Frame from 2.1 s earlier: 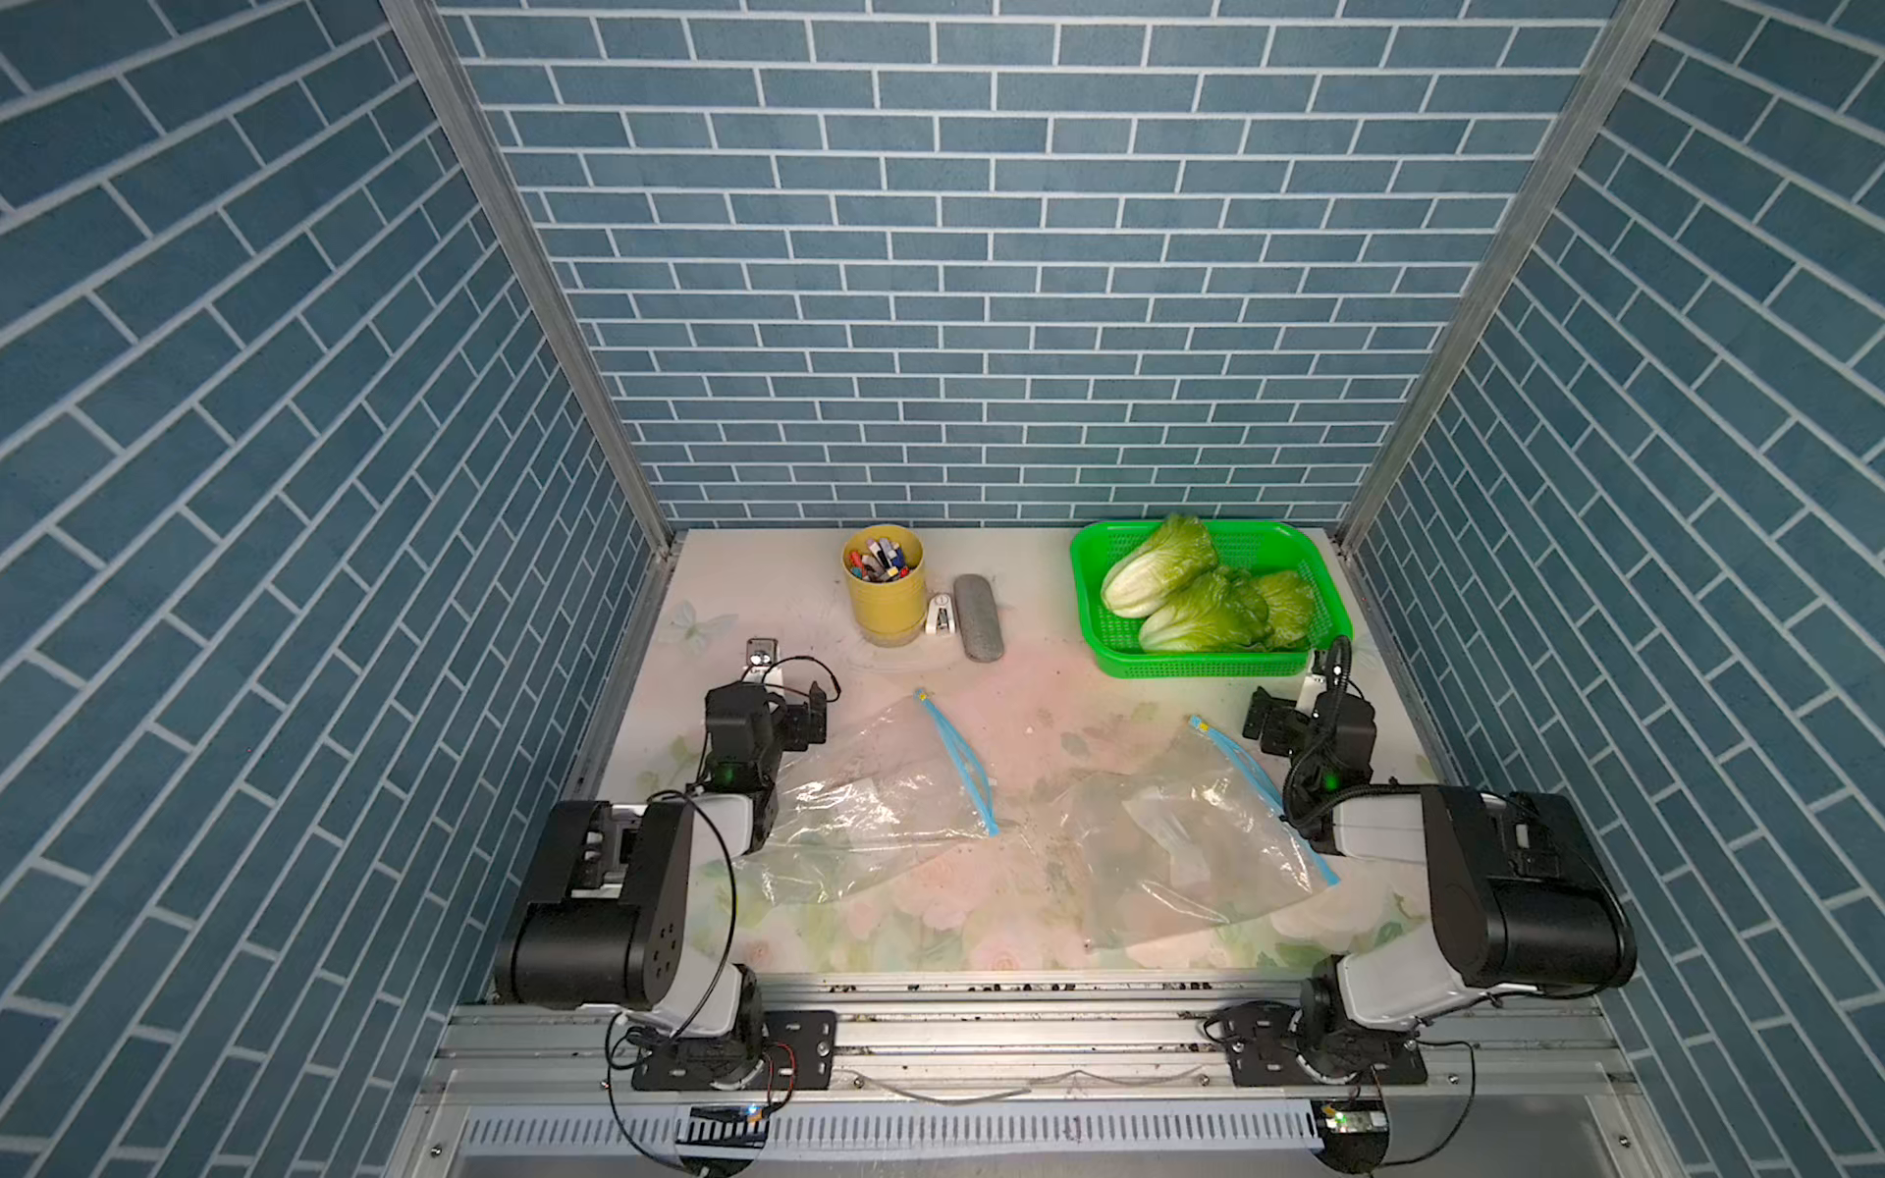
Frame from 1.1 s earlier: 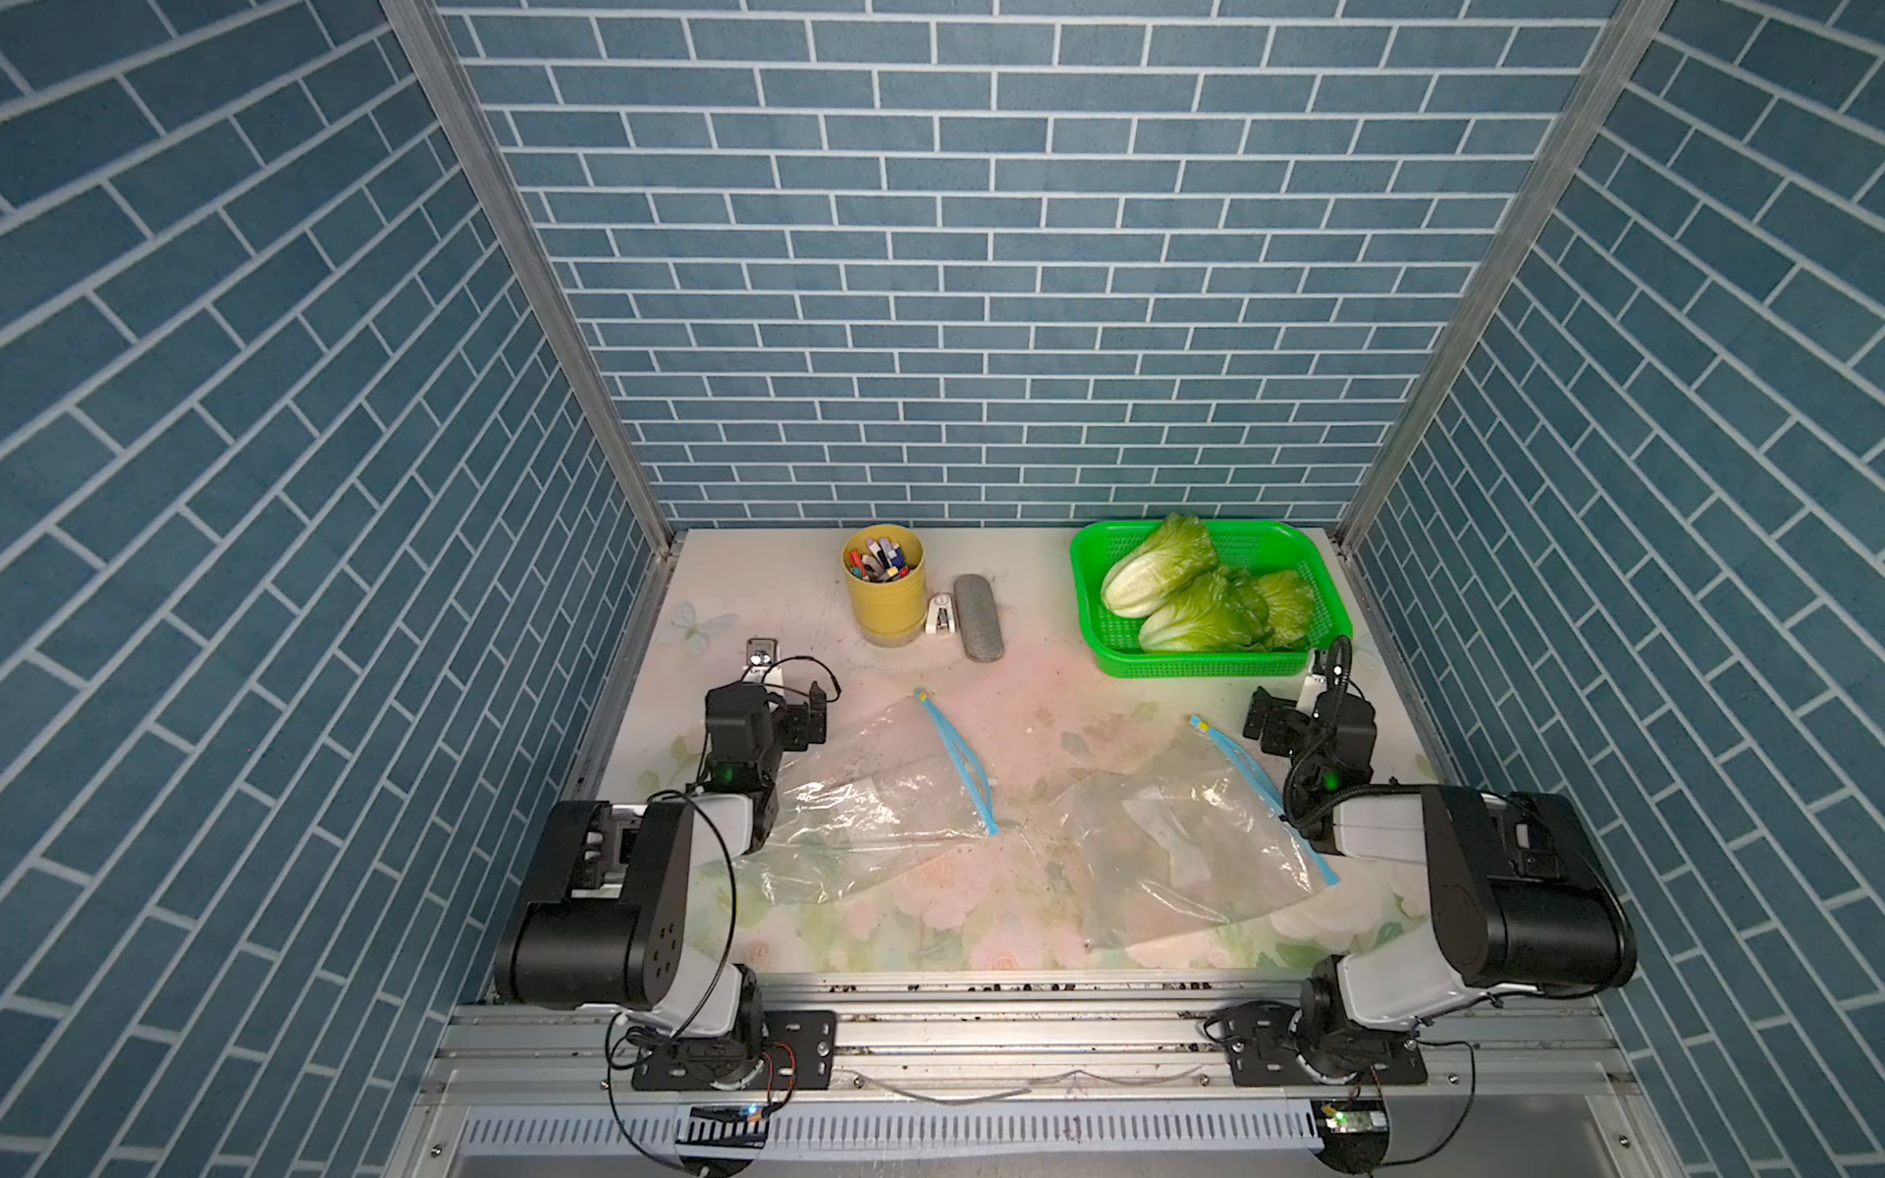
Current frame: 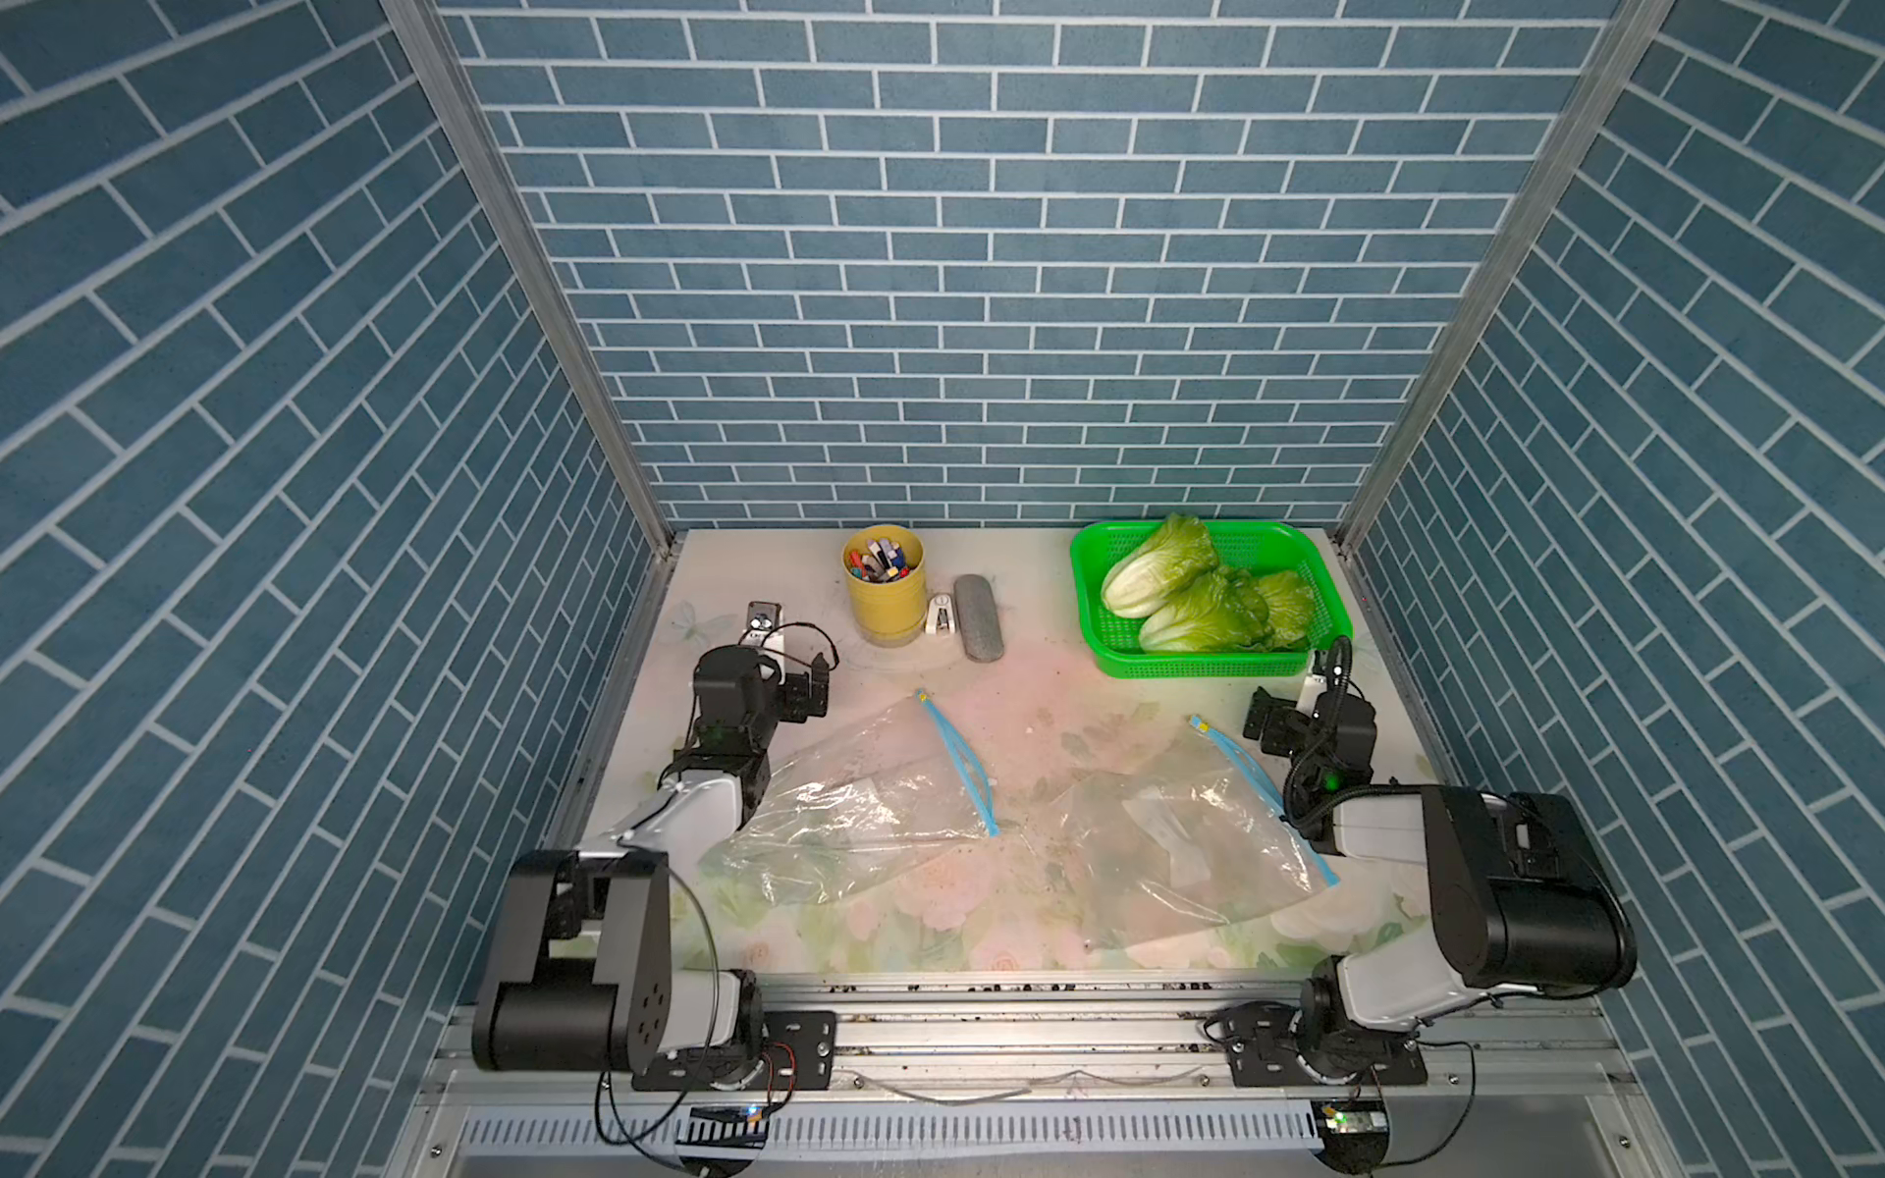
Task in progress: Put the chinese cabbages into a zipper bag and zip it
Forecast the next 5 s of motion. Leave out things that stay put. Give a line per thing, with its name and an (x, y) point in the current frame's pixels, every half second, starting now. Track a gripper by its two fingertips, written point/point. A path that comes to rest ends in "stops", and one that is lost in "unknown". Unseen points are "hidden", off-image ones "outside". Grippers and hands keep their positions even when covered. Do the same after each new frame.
clear zipper bag with blue zip: (857, 804) (857, 804) (857, 804) (857, 804) (857, 804) (857, 804) (857, 804) (857, 804) (858, 803) (866, 789) (880, 757)
robot's left gripper: (749, 650)/(820, 658) (702, 654)/(780, 638) (697, 716)/(765, 675) (753, 776)/(827, 738) (754, 842)/(826, 801) (791, 793)/(862, 768) (813, 775)/(882, 754) (813, 773)/(882, 750) (811, 774)/(880, 750) (798, 750)/(870, 722) (819, 704)/(896, 680)
robot's right gripper: (1262, 692)/(1333, 704) (1290, 635)/(1364, 657) (1274, 680)/(1338, 719) (1157, 688)/(1218, 707) (1094, 713)/(1153, 723) (1035, 702)/(1089, 708) (978, 732)/(1018, 734) (967, 754)/(987, 755) (966, 763)/(967, 763) (966, 739)/(966, 739) (978, 688)/(978, 688)

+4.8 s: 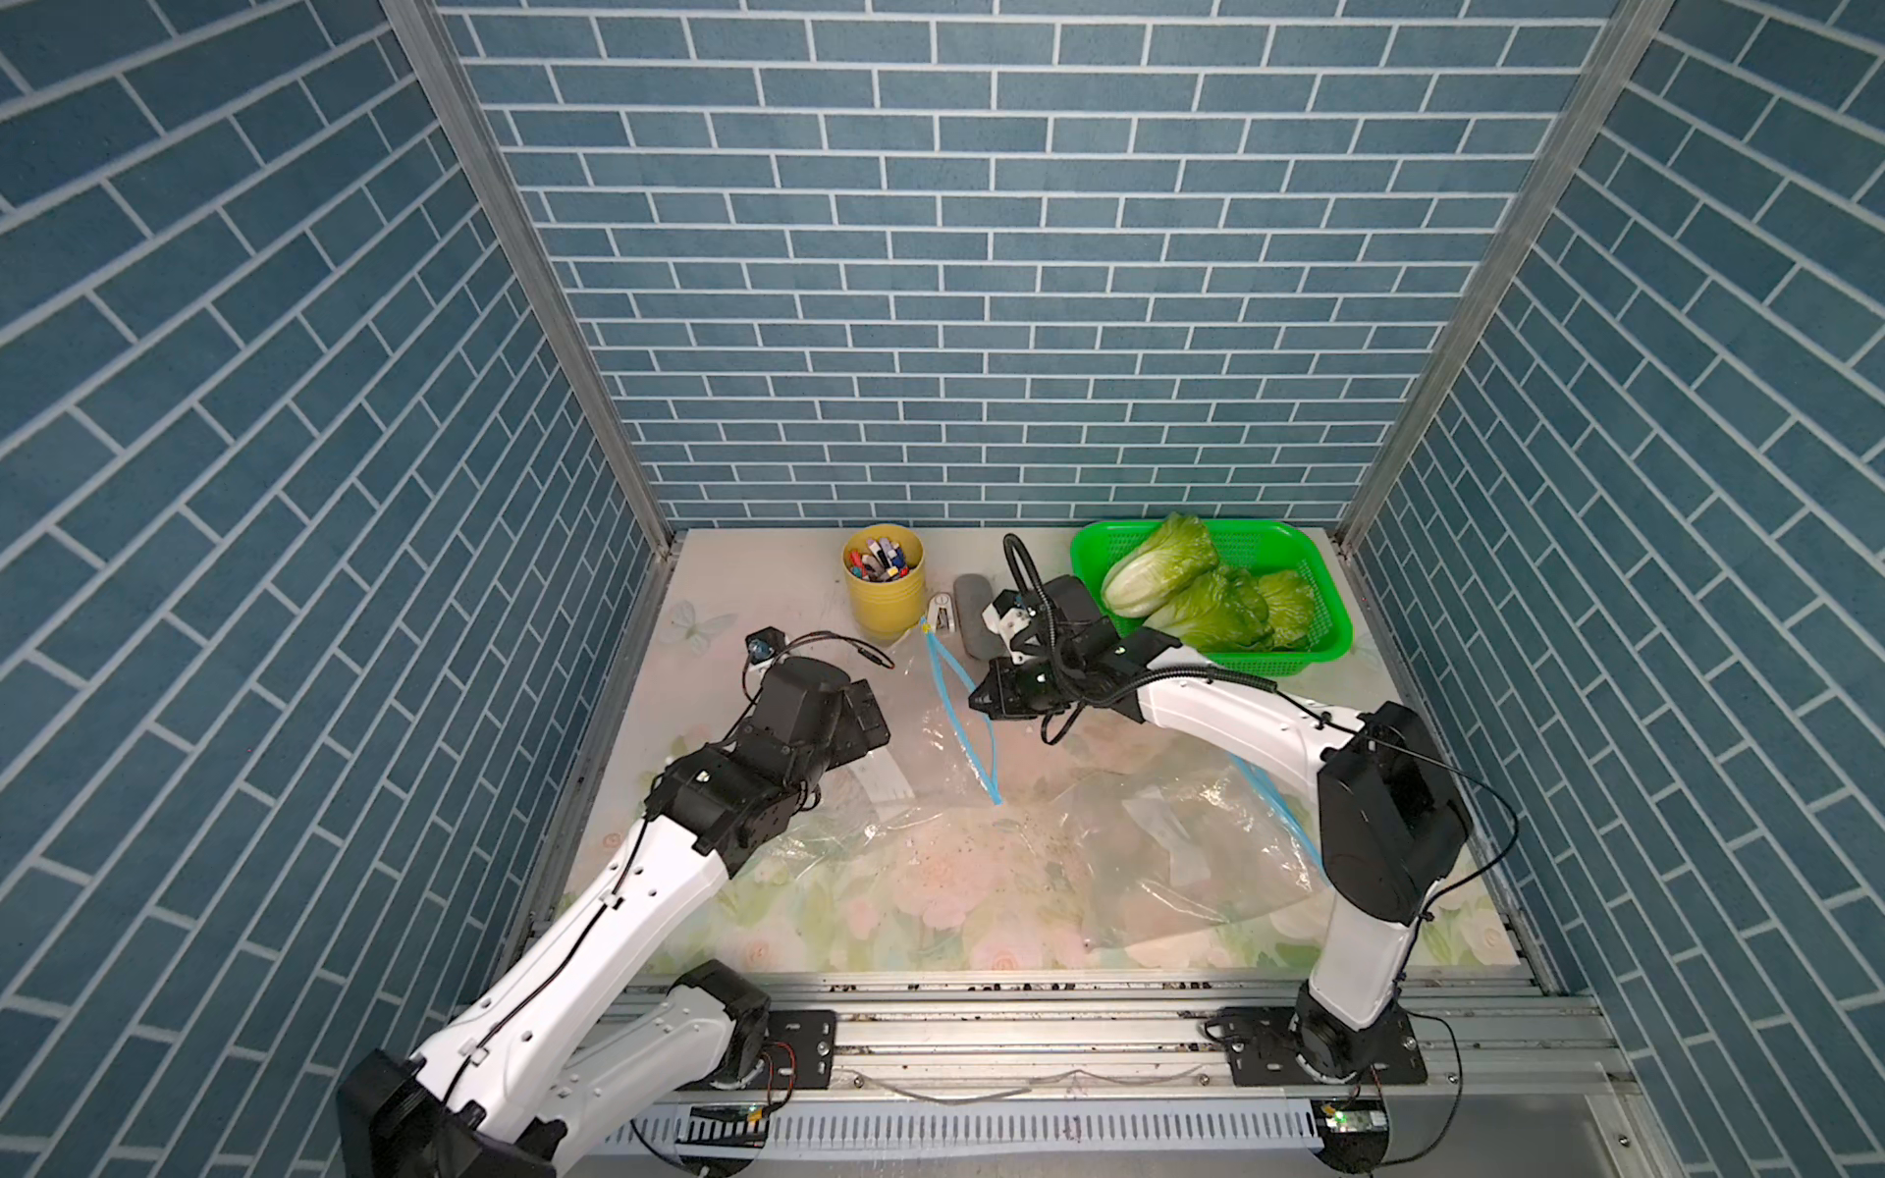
clear zipper bag with blue zip: (872, 769) (892, 739) (895, 736) (895, 736) (892, 733) (892, 733) (888, 733) (881, 734) (882, 740) stops
robot's left gripper: (796, 728)/(871, 699) (879, 700)/(943, 687) (935, 692)/(985, 684) (938, 677)/(981, 668) (953, 677)/(959, 676) (950, 673)/(950, 673) (909, 658)/(909, 658) (902, 679)/(902, 679) (913, 679)/(913, 679) (922, 684)/(922, 684) (929, 684)/(929, 684)
robot's right gripper: (970, 704)/(970, 704) (985, 666)/(985, 666) (986, 670)/(987, 670) (984, 668)/(985, 668) (985, 669)/(985, 669) (987, 687)/(995, 688) (992, 699)/(1009, 699) (978, 699)/(1008, 699) (975, 683)/(1018, 680) (1054, 626)/(1099, 635) (1183, 559)/(1232, 583)

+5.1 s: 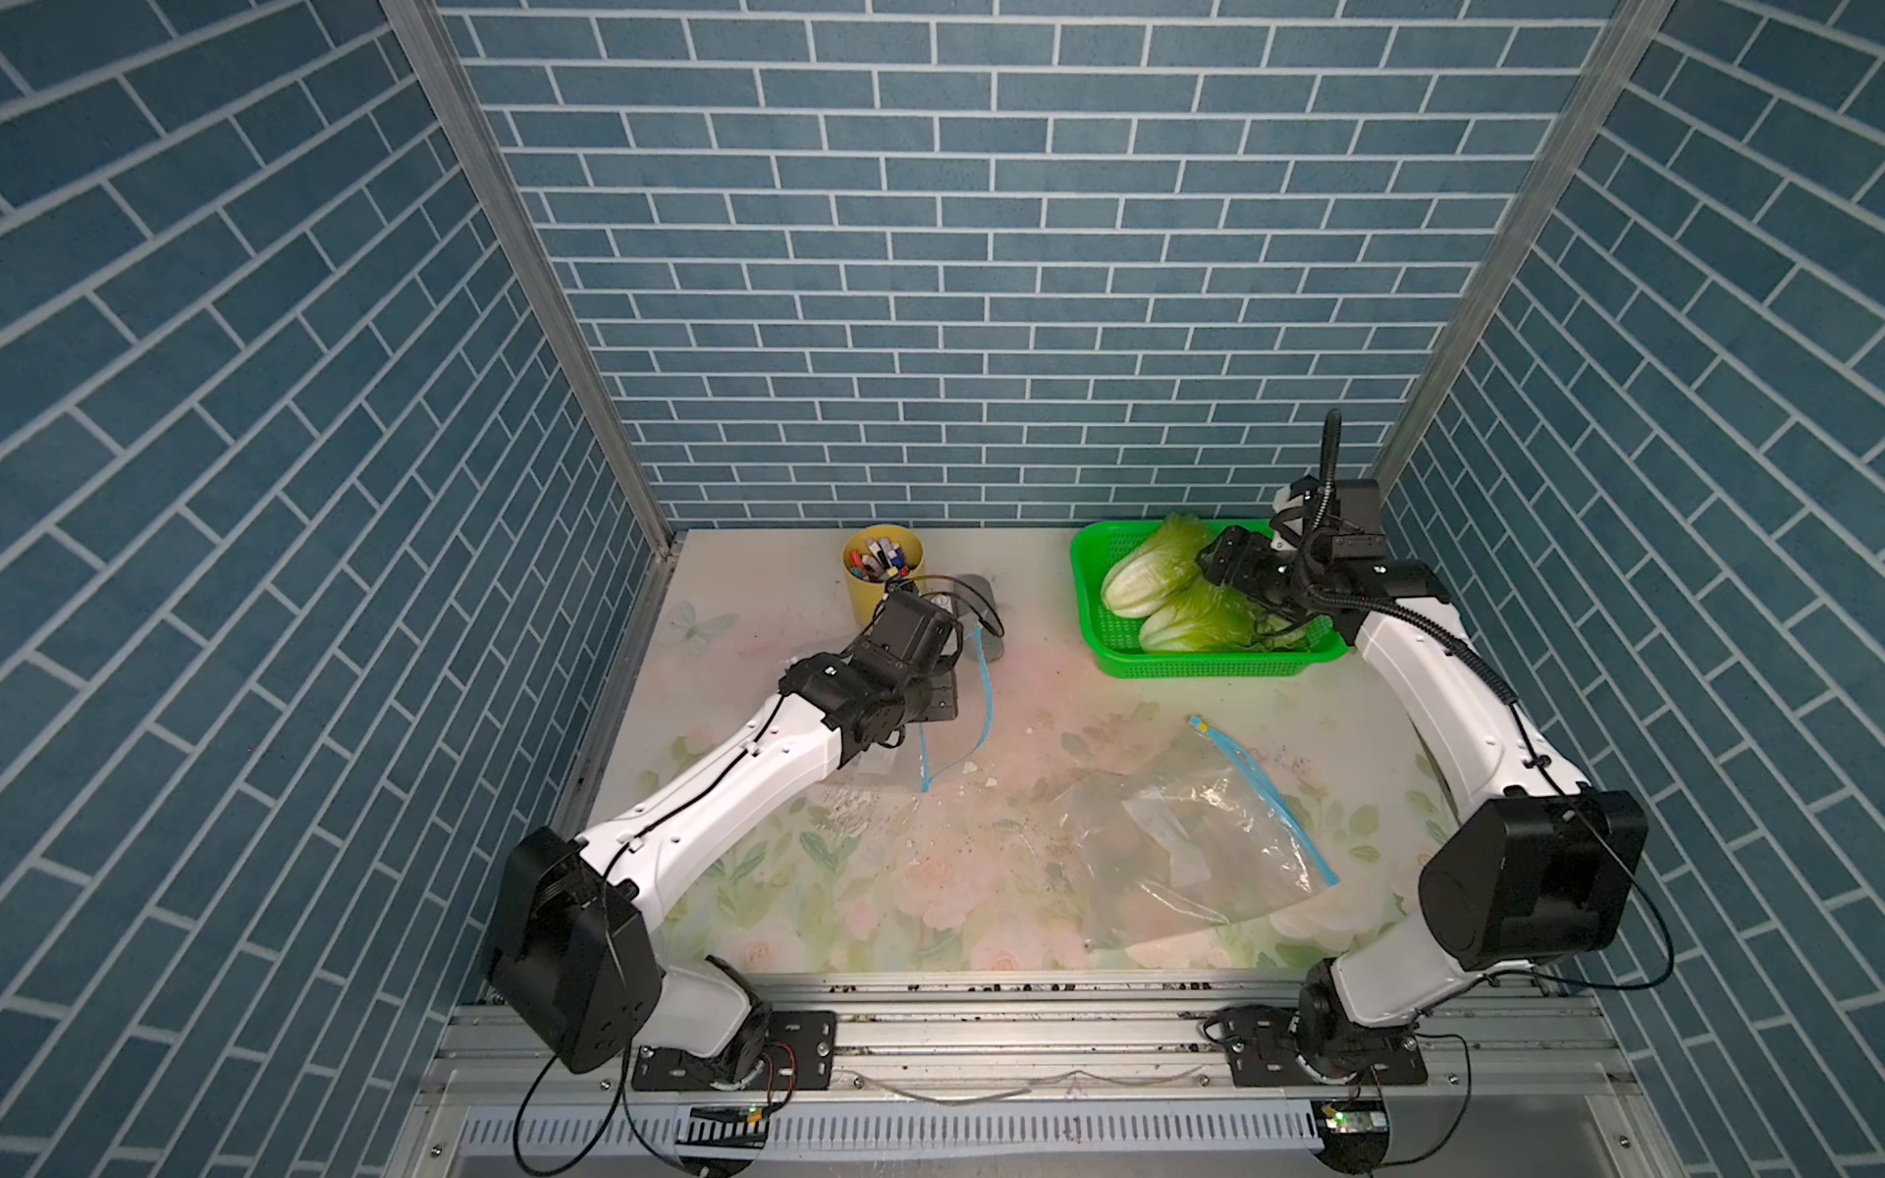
chinese cabbage, leafy green: (1205, 613) (1203, 613) (1196, 613) (1187, 613) (1182, 612) (1159, 609) (1128, 613) (1071, 644) (1047, 670) (1034, 689) (1007, 697)
robot's left gripper: (929, 683)/(929, 683) (929, 684)/(929, 684) (927, 683)/(927, 683) (919, 684)/(919, 684) (916, 684)/(916, 684) (926, 686)/(926, 686) (932, 686)/(932, 686) (938, 681)/(938, 681) (941, 675)/(941, 675) (946, 663)/(947, 663) (959, 656)/(959, 656)
robot's right gripper: (1200, 557)/(1251, 583) (1210, 586)/(1256, 612) (1188, 595)/(1214, 610) (1166, 608)/(1167, 609) (1186, 600)/(1188, 601) (1193, 586)/(1196, 587) (1134, 607)/(1136, 607) (1073, 639)/(1074, 639) (1056, 658)/(1058, 658) (1046, 683)/(1048, 683) (1017, 696)/(1019, 696)

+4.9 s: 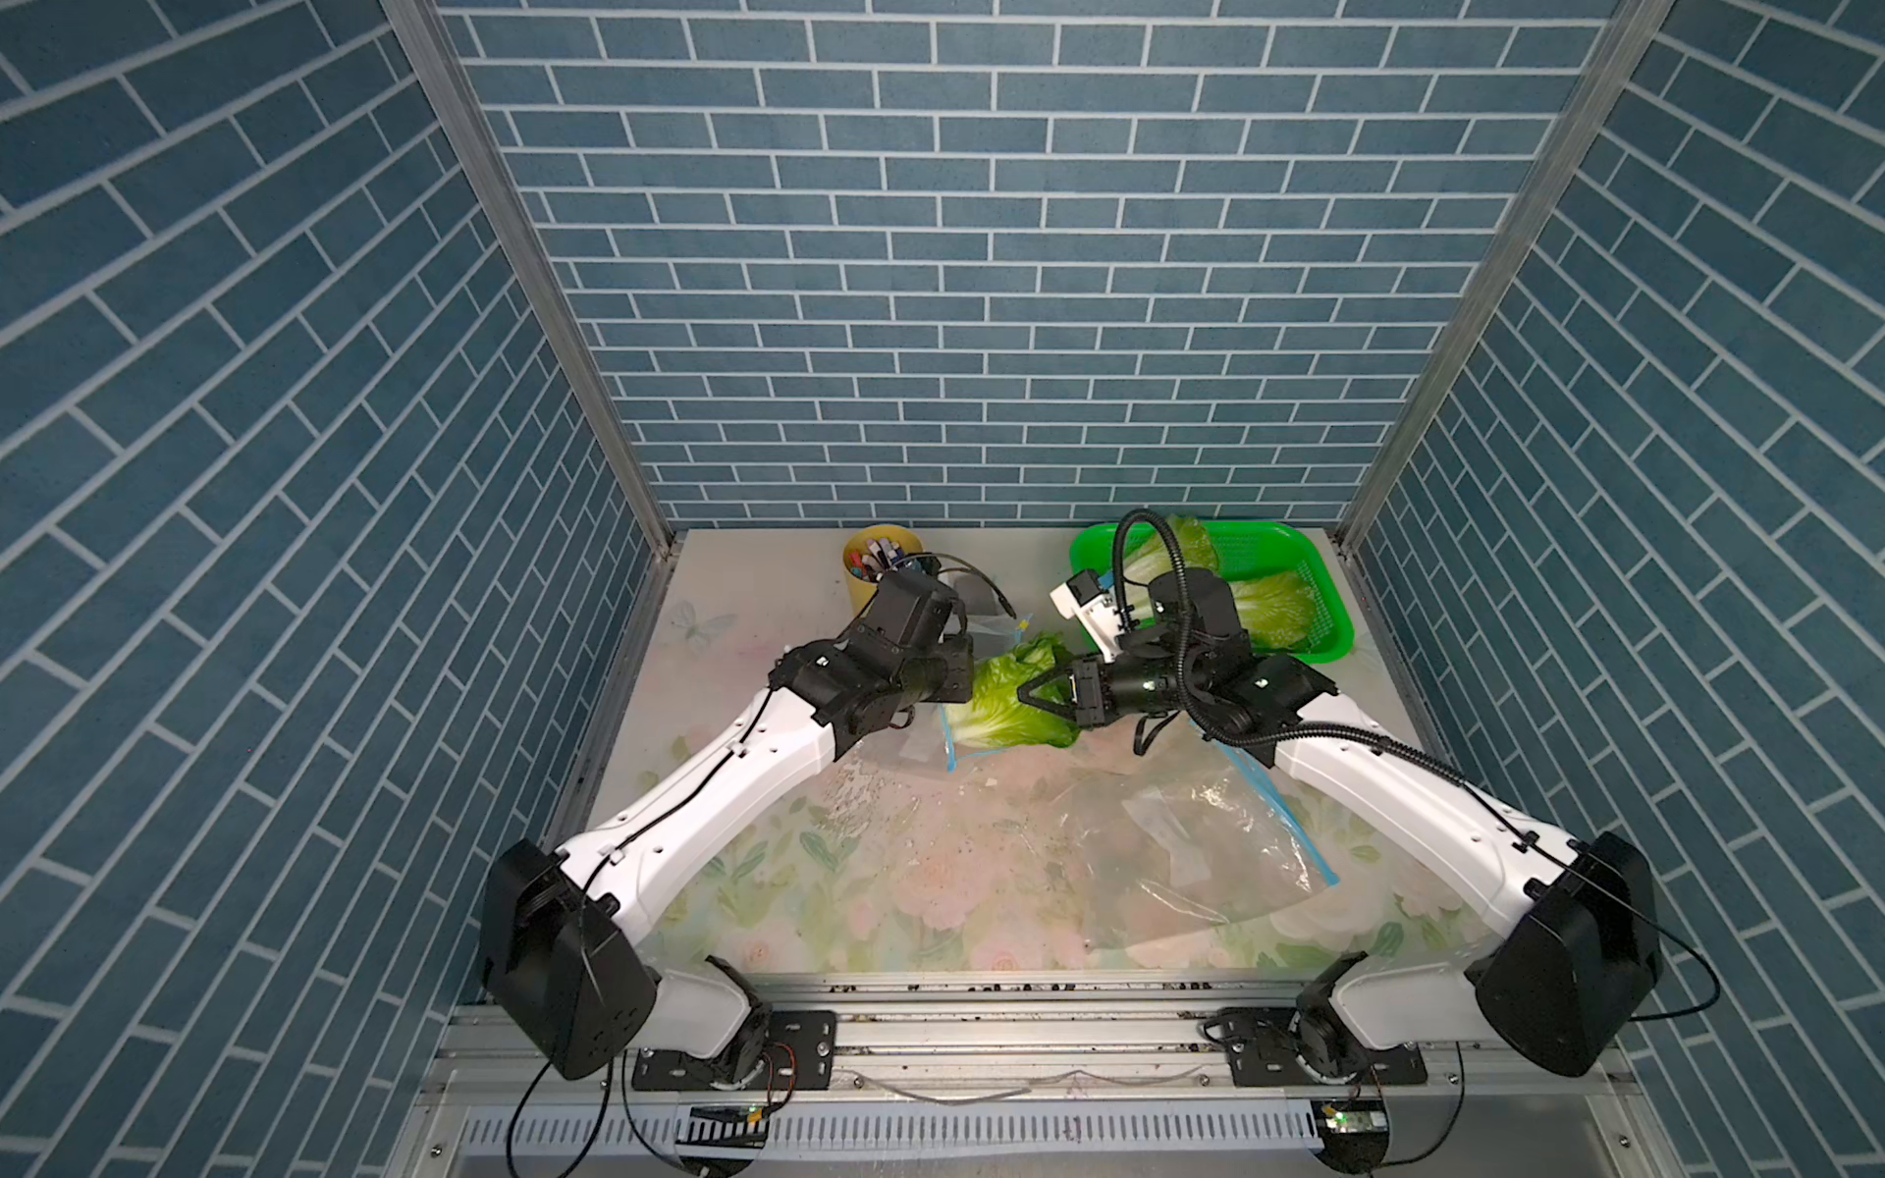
clear zipper bag with blue zip: (895, 722) (890, 710) (872, 695) (867, 686) (863, 683) stops
chinese cabbage, leafy green: (1010, 695) (987, 710) (969, 698) (971, 689) (960, 692) stops
robot's left gripper: (956, 658)/(956, 658) (974, 644)/(974, 644) (970, 640)/(971, 640) (952, 640)/(953, 640) (951, 633)/(951, 633) (944, 636)/(944, 636) (927, 637)/(927, 637) (912, 641)/(912, 641) (914, 638)/(914, 637) (923, 632)/(923, 632) (931, 627)/(931, 627)
robot's right gripper: (1019, 694)/(1021, 694) (998, 711)/(1000, 710) (984, 695)/(985, 695) (984, 695)/(985, 694) (970, 700)/(972, 699) (960, 712)/(975, 697) (1000, 696)/(1028, 677) (1062, 710)/(1088, 716) (1015, 717)/(1031, 727) (995, 709)/(1005, 720) (985, 710)/(991, 716)

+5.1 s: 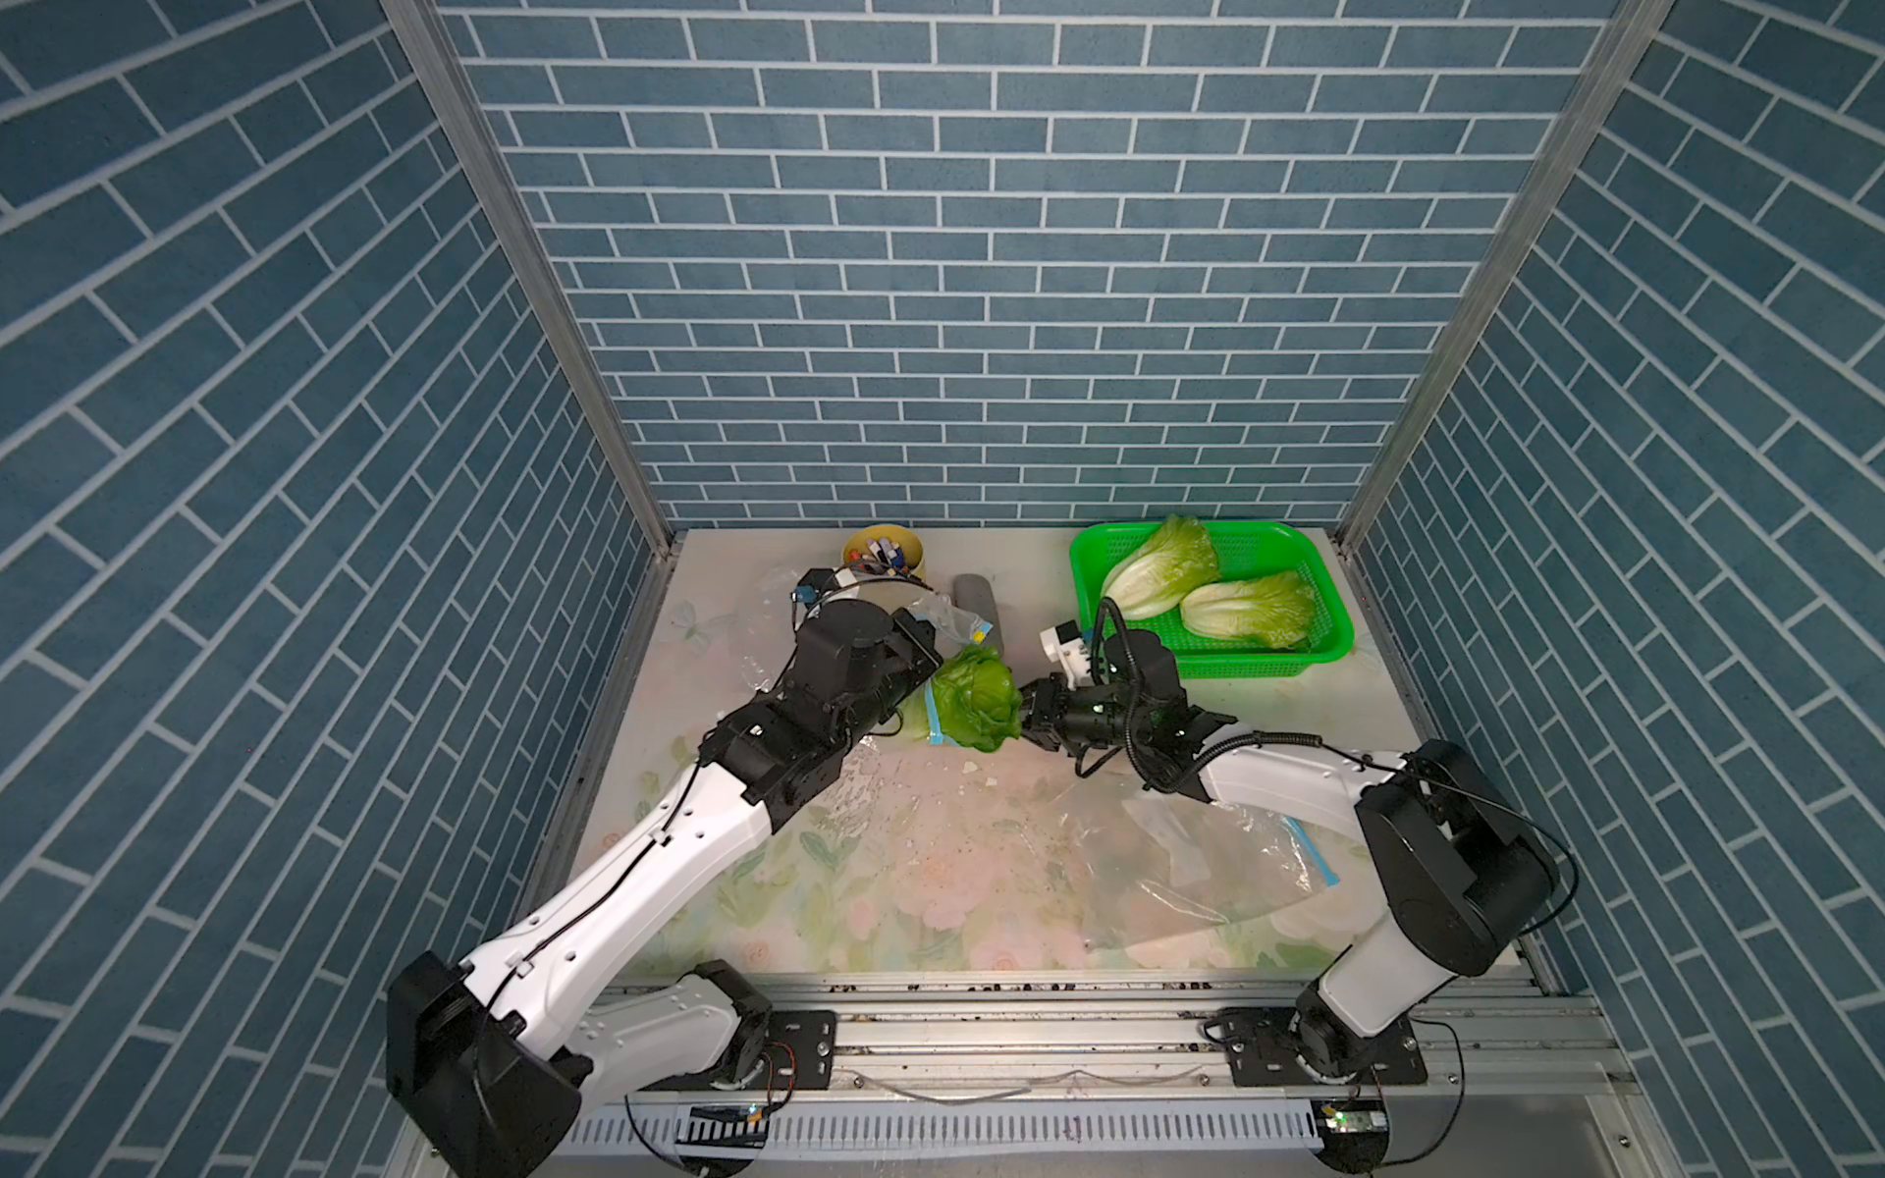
clear zipper bag with blue zip: (851, 683) (851, 683) (881, 692) (906, 690) (928, 686) (931, 698) (875, 698) (839, 701) (873, 711) (890, 716) (892, 719)
chinese cabbage, leafy green: (954, 698) (957, 698) (951, 689) (949, 677) (946, 669) (939, 727) (869, 727) (833, 736) (846, 740) stops
robot's left gripper: (932, 627)/(932, 627) (930, 631)/(930, 631) (898, 635)/(898, 635) (875, 616)/(875, 616) (876, 606)/(877, 606) (875, 606)/(875, 606) (823, 606)/(823, 606) (793, 611)/(793, 611) (873, 621)/(873, 621) (903, 645)/(903, 645) (922, 647)/(922, 647)
robot's right gripper: (985, 709)/(990, 715) (988, 713)/(988, 714) (1000, 688)/(1000, 688) (1007, 668)/(1007, 668) (1001, 628)/(1001, 628) (998, 620)/(998, 620) (975, 608)/(989, 612) (991, 580)/(1017, 583) (1098, 544)/(1134, 557) (1169, 538)/(1209, 560) (1191, 525)/(1232, 548)

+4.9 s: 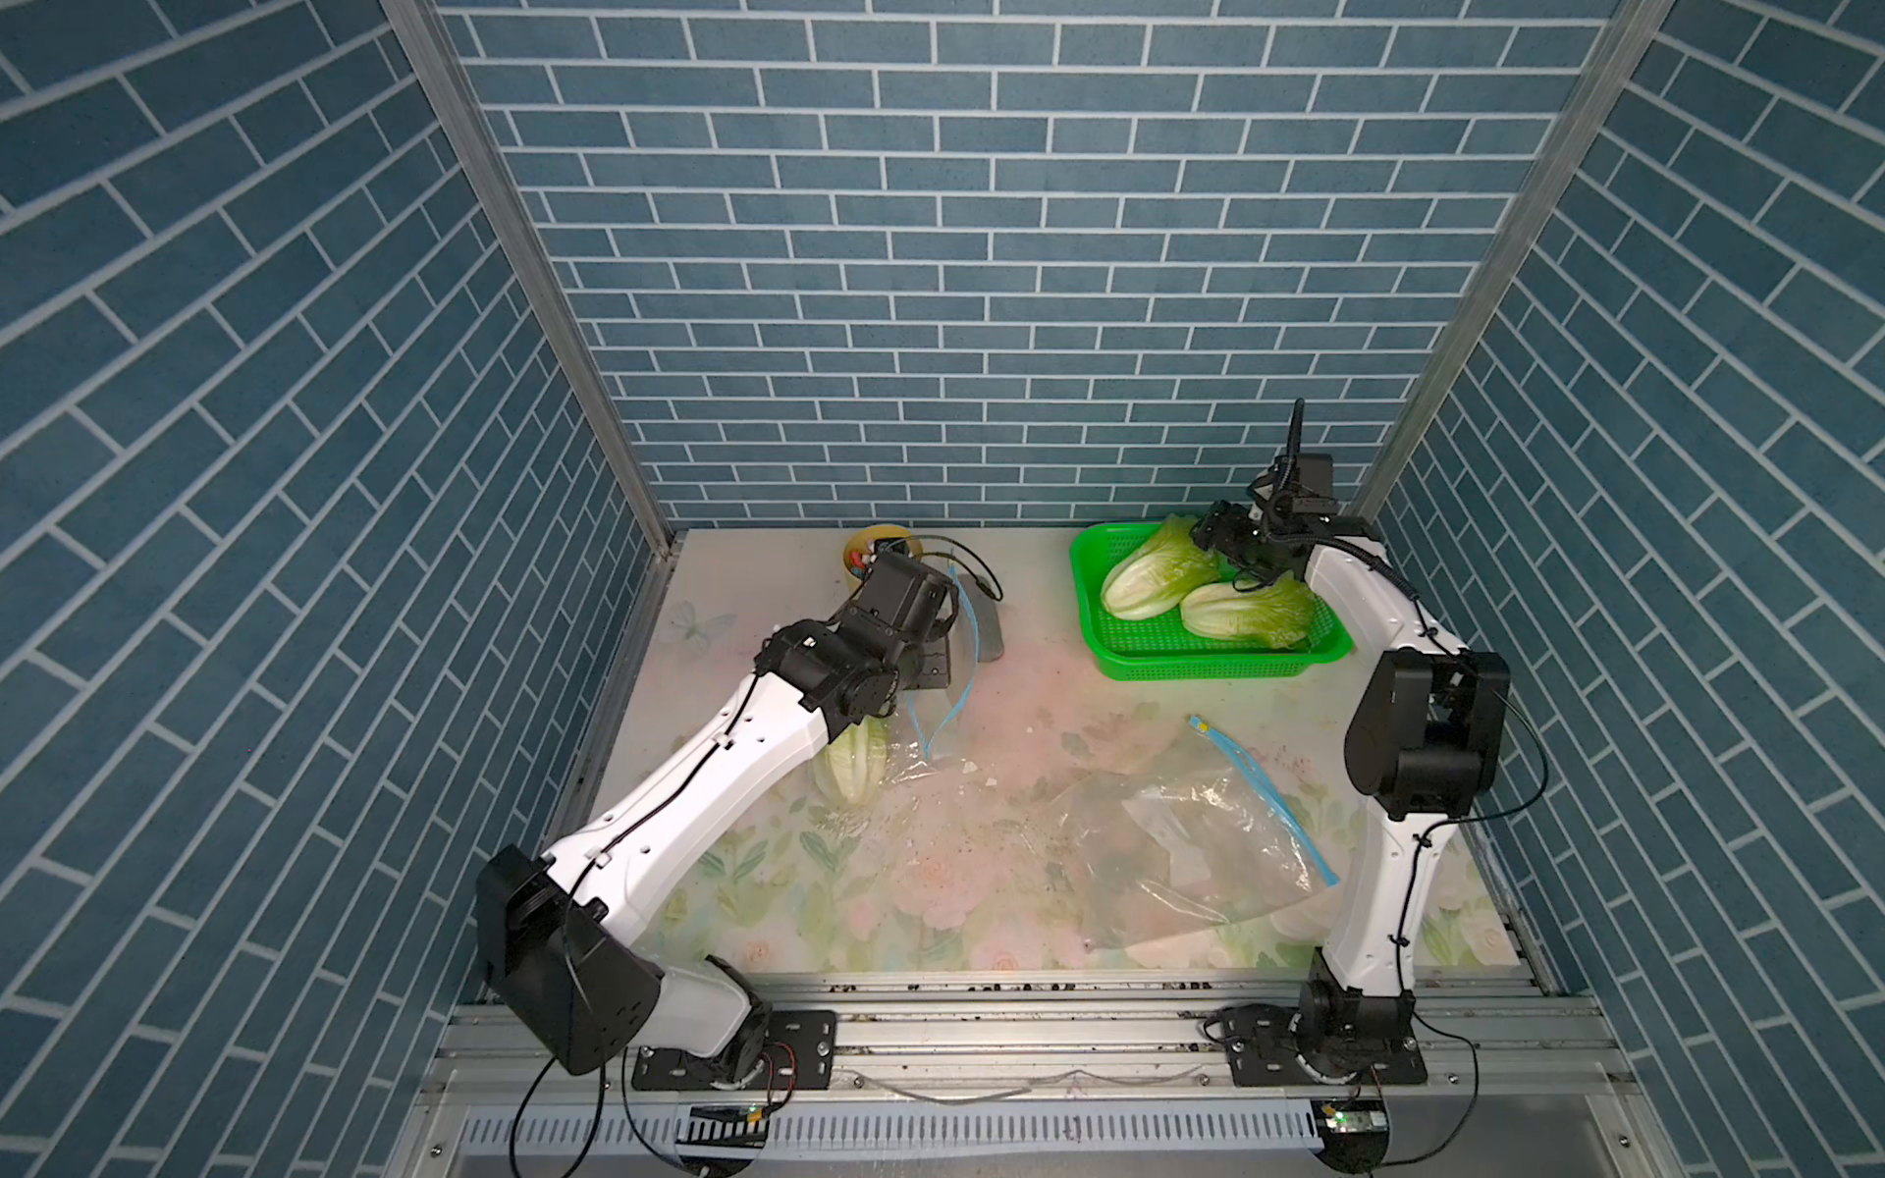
chinese cabbage, pale stem: (1158, 565) (1149, 573) (1140, 580) (1137, 585) (1138, 585) (1146, 582) (1161, 559) (1133, 572) (1095, 598) (1054, 628) (1063, 655)
robot's right gripper: (1190, 531)/(1231, 554) (1174, 520)/(1212, 543) (1154, 549)/(1184, 568) (1142, 566)/(1168, 582) (1149, 570)/(1163, 579) (1156, 572)/(1158, 572) (1175, 542)/(1177, 543) (1159, 559)/(1160, 559) (1127, 592)/(1129, 592) (1083, 617)/(1085, 616) (1090, 647)/(1092, 647)

